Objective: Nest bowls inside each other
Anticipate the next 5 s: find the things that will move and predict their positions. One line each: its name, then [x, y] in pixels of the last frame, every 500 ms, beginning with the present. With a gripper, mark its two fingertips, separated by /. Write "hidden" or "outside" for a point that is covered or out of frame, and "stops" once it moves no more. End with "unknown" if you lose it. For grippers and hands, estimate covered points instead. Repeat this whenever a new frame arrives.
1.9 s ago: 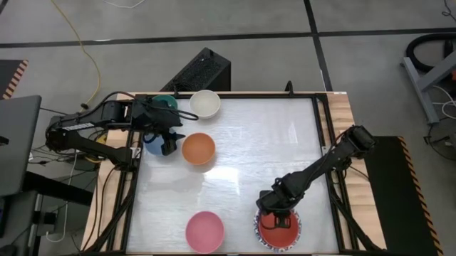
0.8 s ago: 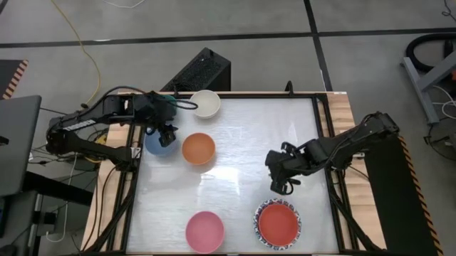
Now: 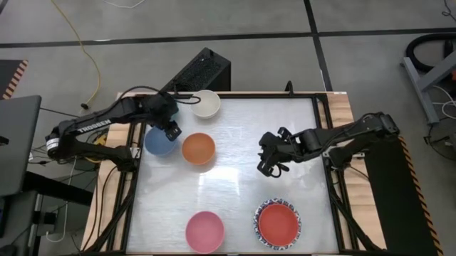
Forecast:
teal bowl: [162, 109] [162, 109] [162, 109] [162, 109] [163, 108] [167, 107] [167, 108] [174, 108] [182, 111] [196, 131] [207, 144]
robot's left gripper: [172, 119]/[177, 125] [167, 111]/[174, 117] [165, 106]/[171, 111] [171, 111]/[177, 117] [174, 115]/[179, 121] [178, 119]/[178, 119] [178, 118]/[178, 118] [180, 114]/[180, 114] [185, 129]/[185, 129] [189, 148]/[189, 148] [193, 152]/[193, 152]
robot's right gripper: [258, 154]/[263, 146] [258, 151]/[263, 144] [257, 150]/[263, 143] [258, 150]/[263, 143] [258, 150]/[263, 143] [258, 151]/[263, 143] [258, 150]/[263, 142] [257, 146]/[263, 139] [257, 139]/[263, 133] [248, 137]/[254, 132] [243, 124]/[249, 121]

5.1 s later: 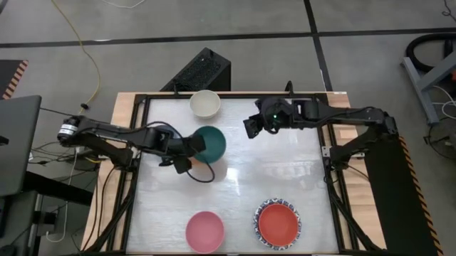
teal bowl: [208, 144] [222, 146] [224, 148] [223, 148] [224, 147] [227, 147] [231, 148] [232, 151] [233, 155] [242, 171] [262, 202]
robot's left gripper: [195, 152]/[195, 152] [208, 153]/[208, 153] [210, 155]/[210, 155] [209, 155]/[209, 155] [210, 154]/[210, 154] [212, 153]/[212, 153] [214, 154]/[212, 154] [217, 154]/[209, 157] [213, 146]/[205, 150] [197, 122]/[196, 134] [186, 119]/[189, 130]
robot's right gripper: [243, 121]/[249, 118] [243, 123]/[247, 120] [242, 134]/[248, 129] [236, 137]/[243, 132] [235, 138]/[242, 133] [239, 140]/[242, 138] [241, 140]/[242, 140] [241, 142]/[241, 142] [241, 144]/[241, 144] [243, 155]/[243, 155] [265, 189]/[266, 188]

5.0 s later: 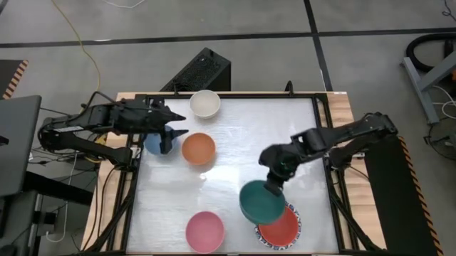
teal bowl: [262, 202] [264, 215] [281, 200] [288, 205] [284, 215] [283, 216] stops
robot's left gripper: [186, 119]/[189, 130] [188, 127]/[186, 139] [165, 112]/[163, 123] [164, 112]/[163, 123] [159, 111]/[159, 122] stops
robot's right gripper: [265, 189]/[266, 188] [265, 199]/[266, 199] [281, 184]/[281, 184] [286, 191]/[286, 191] [284, 201]/[284, 201] [283, 204]/[284, 204] [281, 202]/[281, 202] stops

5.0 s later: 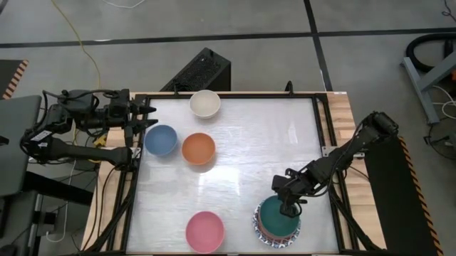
robot's left gripper: [158, 110]/[159, 120] [158, 110]/[159, 120] [158, 112]/[159, 122] [158, 112]/[159, 122] [158, 114]/[159, 124] [155, 107]/[159, 116] [161, 108]/[165, 118] [168, 111]/[172, 120] [177, 114]/[181, 124] [186, 120]/[191, 129] [200, 127]/[204, 136]
robot's right gripper: [279, 201]/[279, 199] [277, 203]/[278, 200] [278, 208]/[279, 199] [280, 211]/[282, 202] [277, 211]/[278, 202] [275, 212]/[276, 203] [270, 205]/[272, 197] [268, 202]/[270, 193] [265, 198]/[267, 189] [262, 194]/[264, 186] [262, 194]/[263, 186]

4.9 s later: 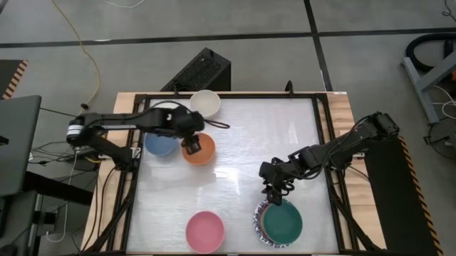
robot's left gripper: [194, 126]/[198, 136] [231, 141]/[232, 151] [203, 91]/[204, 103] [194, 91]/[193, 105] [172, 99]/[173, 112] [164, 118]/[166, 126] [162, 124]/[164, 131] [163, 127]/[166, 133] [161, 129]/[165, 135] [165, 137]/[167, 144] [167, 145]/[169, 152]
robot's right gripper: [262, 194]/[263, 185] [260, 194]/[261, 184] [257, 190]/[258, 181] [254, 186]/[255, 177] [247, 183]/[247, 174] [235, 161]/[236, 152] [232, 147]/[233, 139] [219, 129]/[222, 120] [206, 125]/[207, 116] [218, 170]/[215, 161] [212, 195]/[210, 185]

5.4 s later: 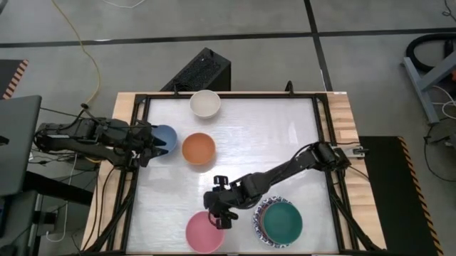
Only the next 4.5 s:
pink bowl: [204, 232] [204, 232] [204, 232] [204, 232] [204, 231] [201, 227] [200, 219] [205, 202] [214, 171] [223, 147]
robot's left gripper: [167, 145]/[169, 152] [173, 175]/[172, 184] [181, 198]/[181, 208] [192, 208]/[194, 217] [195, 210]/[198, 220] [195, 214]/[196, 216] [197, 212]/[197, 212] [200, 186]/[200, 186] [211, 163]/[211, 163] [214, 134]/[214, 134]
robot's right gripper: [211, 211]/[210, 200] [214, 208]/[216, 197] [230, 198]/[233, 188] [239, 196]/[243, 185] [238, 197]/[242, 186] [237, 197]/[241, 187] [236, 196]/[241, 187] [247, 168]/[255, 161] [260, 150]/[268, 143] [266, 131]/[274, 124]

